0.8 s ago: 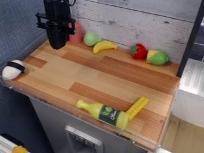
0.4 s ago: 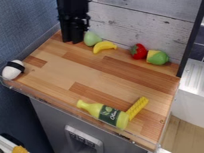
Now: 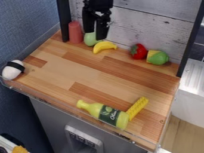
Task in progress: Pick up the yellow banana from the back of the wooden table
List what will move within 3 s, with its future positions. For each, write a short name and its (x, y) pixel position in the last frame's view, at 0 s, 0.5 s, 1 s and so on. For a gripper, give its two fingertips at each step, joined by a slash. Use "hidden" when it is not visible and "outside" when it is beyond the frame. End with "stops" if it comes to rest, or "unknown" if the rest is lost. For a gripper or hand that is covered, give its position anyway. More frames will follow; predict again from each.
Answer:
yellow banana: (104, 46) (104, 46) (104, 46) (104, 46) (104, 46) (107, 47) (110, 48)
black robot gripper: (89, 32)/(100, 39) (94, 29)/(110, 35) (96, 28)/(112, 34) (93, 38)/(107, 44) (89, 50)/(102, 56) (90, 53)/(98, 57) (91, 55)/(95, 56)

